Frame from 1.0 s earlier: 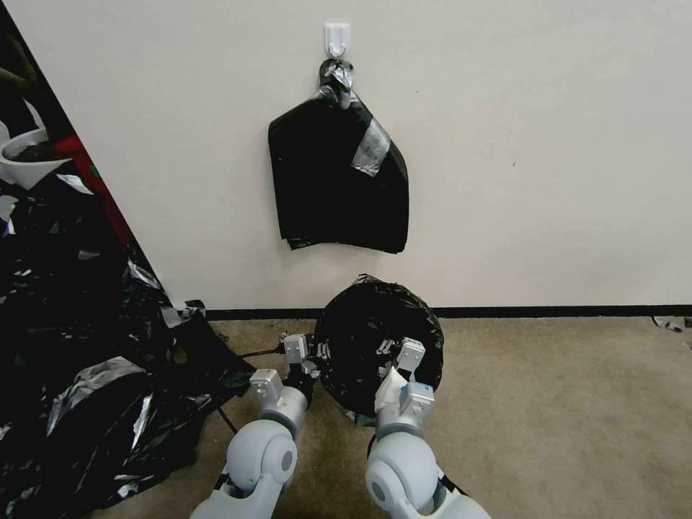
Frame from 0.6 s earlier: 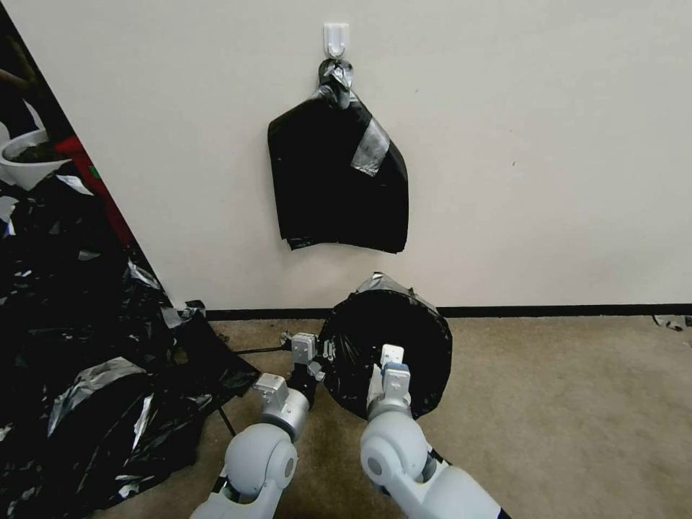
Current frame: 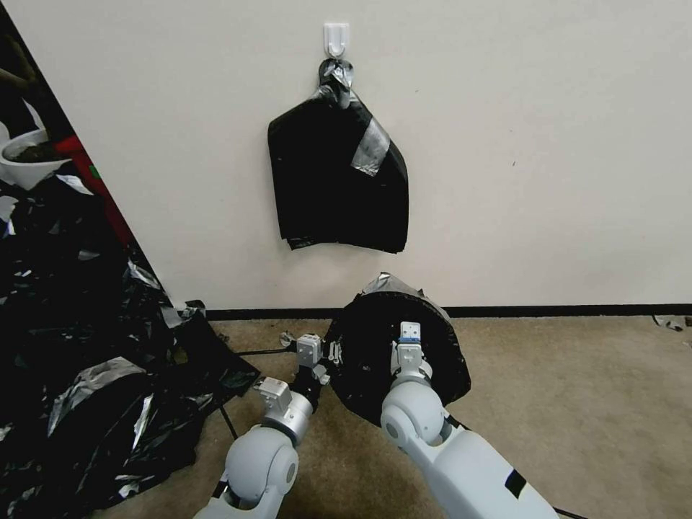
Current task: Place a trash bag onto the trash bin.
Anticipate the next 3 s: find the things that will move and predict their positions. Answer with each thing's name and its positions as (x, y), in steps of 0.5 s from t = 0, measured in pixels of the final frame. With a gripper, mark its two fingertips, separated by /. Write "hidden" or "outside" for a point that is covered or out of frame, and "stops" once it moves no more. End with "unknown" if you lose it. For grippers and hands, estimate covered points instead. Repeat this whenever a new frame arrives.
black trash bag: (397, 350) (400, 349) (400, 354) (376, 373) (356, 395) (357, 386) (357, 386)
green trash bin: (396, 356) (399, 355) (399, 359) (376, 377) (356, 398) (356, 389) (356, 389)
robot's left gripper: (343, 325)/(344, 325) (346, 325)/(347, 325) (346, 328)/(347, 328) (318, 345)/(319, 345) (305, 376)/(312, 374) (273, 354)/(302, 346) (227, 272)/(279, 279)
robot's right gripper: (408, 327)/(408, 327) (375, 353)/(375, 352) (399, 348)/(399, 348) (385, 353)/(365, 356) (425, 315)/(376, 320) (460, 303)/(410, 300) (515, 286)/(454, 285)

